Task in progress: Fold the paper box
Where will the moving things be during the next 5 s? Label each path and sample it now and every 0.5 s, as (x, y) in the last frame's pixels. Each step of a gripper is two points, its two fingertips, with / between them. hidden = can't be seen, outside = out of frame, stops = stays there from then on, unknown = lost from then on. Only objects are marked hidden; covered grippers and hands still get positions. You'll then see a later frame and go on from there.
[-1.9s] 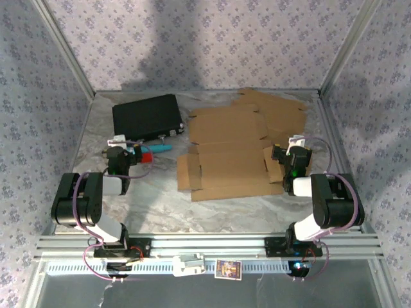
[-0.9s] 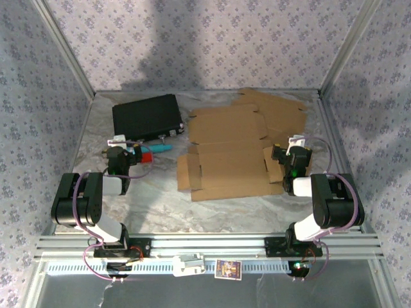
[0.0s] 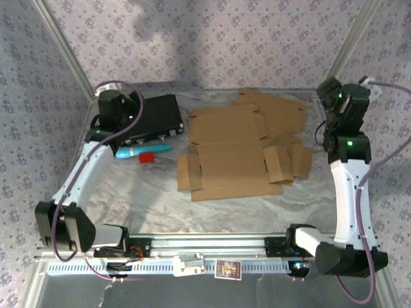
brown cardboard box blank: (231, 154) (231, 154) (231, 154) (231, 153) (230, 152) (231, 147) (234, 137) (234, 135) (234, 134) stops
robot's left gripper: (121, 104)/(138, 95) (187, 161)/(193, 159) (189, 164)/(194, 163) (189, 166)/(194, 165) (189, 169)/(194, 168) (188, 166)/(199, 165) (167, 160)/(185, 158) (180, 173)/(189, 154) (187, 161)/(189, 151) (184, 152)/(184, 152) (186, 140)/(186, 140)
robot's right gripper: (331, 82)/(348, 99) (280, 173)/(287, 185) (280, 174)/(283, 184) (281, 171)/(284, 179) (281, 171)/(282, 176) (283, 166)/(283, 167) (286, 152)/(286, 153) (285, 154)/(285, 154) (286, 151)/(286, 151) (285, 150)/(285, 151) (283, 144)/(285, 161)

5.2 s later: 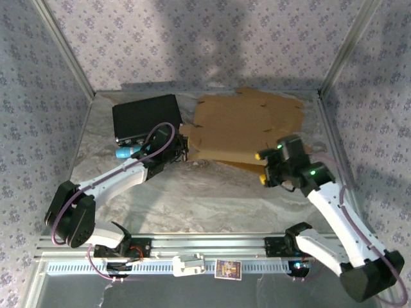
brown cardboard box blank: (232, 130) (232, 130) (232, 129) (232, 121) (247, 105) (245, 120) (240, 131) (236, 120) (230, 110) (230, 114) (233, 117)
robot's left gripper: (187, 141)/(187, 141) (188, 141)/(188, 141) (188, 141)/(188, 140) (186, 143)/(186, 133) (161, 114)/(166, 98) (145, 110)/(152, 95) (147, 128)/(152, 120) (154, 136)/(158, 131) (163, 132)/(165, 129) (166, 132)/(168, 129) (174, 131)/(176, 125)
robot's right gripper: (258, 158)/(261, 175) (236, 155)/(237, 166) (235, 155)/(235, 164) (238, 139)/(238, 139) (249, 84)/(249, 85) (265, 86)/(265, 87) (235, 98)/(235, 98) (236, 79)/(236, 79) (229, 69)/(229, 69) (233, 82)/(233, 83) (243, 89)/(243, 89)

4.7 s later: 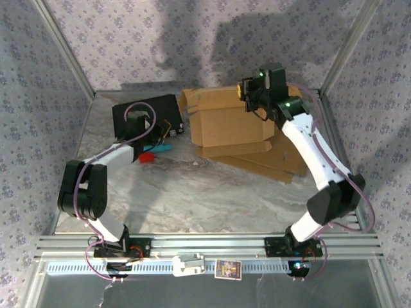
brown cardboard box blank: (232, 117) (234, 117) (234, 117) (234, 117) (235, 119) (236, 126) (233, 137) (230, 149) (233, 153) (235, 159) (234, 160)
robot's left gripper: (167, 130)/(169, 126) (181, 131)/(183, 124) (184, 120)/(185, 111) (193, 120)/(194, 112) (197, 124)/(198, 116) (197, 130)/(198, 121) (198, 139)/(200, 130) (181, 167)/(187, 157) (168, 167)/(176, 161) (159, 157)/(166, 153) (161, 162)/(169, 160)
robot's right gripper: (239, 88)/(239, 88) (243, 90)/(243, 90) (242, 90)/(242, 91) (244, 89)/(244, 89) (243, 90)/(243, 90) (242, 93)/(242, 93) (244, 95)/(244, 95) (237, 111)/(237, 112) (230, 114)/(230, 114) (223, 122)/(223, 123) (222, 126)/(222, 127)

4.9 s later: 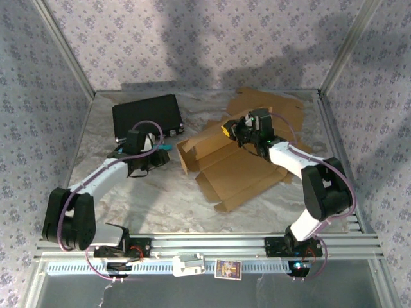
robot's left gripper: (160, 162)/(167, 158) (170, 157)/(179, 156) (179, 158)/(189, 159) (185, 159)/(196, 160) (187, 159)/(198, 160) (190, 159)/(200, 161) (193, 155)/(203, 156) (186, 154)/(197, 156) (180, 154)/(190, 156) (186, 148)/(193, 149) (187, 147)/(188, 147)

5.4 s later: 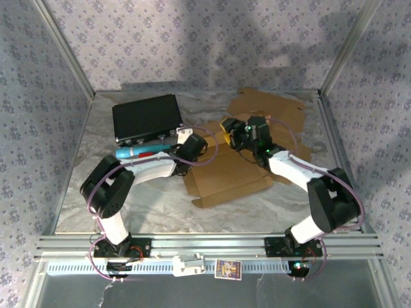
brown cardboard box blank: (225, 162) (209, 164) (210, 166) (211, 166) (215, 153) (217, 155) (219, 144) (219, 122) (217, 117) (216, 119) (216, 122)
robot's left gripper: (183, 147)/(183, 147) (169, 145)/(169, 145) (170, 147)/(170, 147) (171, 147)/(171, 147) (171, 136)/(172, 136) (174, 137)/(175, 137) (175, 134)/(176, 134) (182, 114)/(182, 114) (187, 115)/(187, 115) (187, 118)/(187, 117) (187, 119)/(187, 119)
robot's right gripper: (222, 124)/(225, 133) (248, 102)/(255, 114) (237, 115)/(246, 124) (230, 115)/(237, 124) (254, 121)/(262, 130) (251, 128)/(258, 134) (244, 119)/(251, 125) (289, 37)/(296, 44) (257, 55)/(261, 60) (241, 65)/(246, 68) (232, 76)/(240, 76)

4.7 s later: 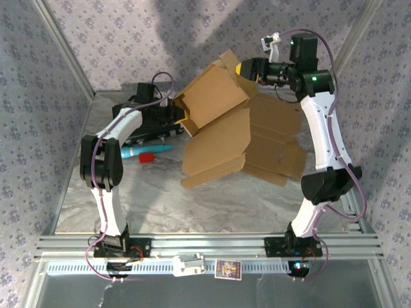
brown cardboard box blank: (216, 120) (216, 123) (218, 126) (225, 130) (229, 135) (230, 136) (229, 139) (224, 150) (223, 161) (224, 163) (225, 164)
robot's left gripper: (187, 118)/(188, 118) (187, 119)/(187, 119) (187, 121)/(188, 120) (188, 124)/(188, 124) (188, 126)/(189, 126) (187, 126)/(188, 126) (187, 125)/(187, 125) (187, 132)/(187, 132) (192, 145)/(193, 145) stops
robot's right gripper: (237, 69)/(243, 72) (229, 80)/(238, 80) (230, 87)/(240, 86) (238, 90)/(247, 87) (250, 93)/(254, 92) (254, 96)/(255, 95) (256, 97)/(257, 96) (256, 115)/(257, 115) (256, 130)/(257, 130) stops

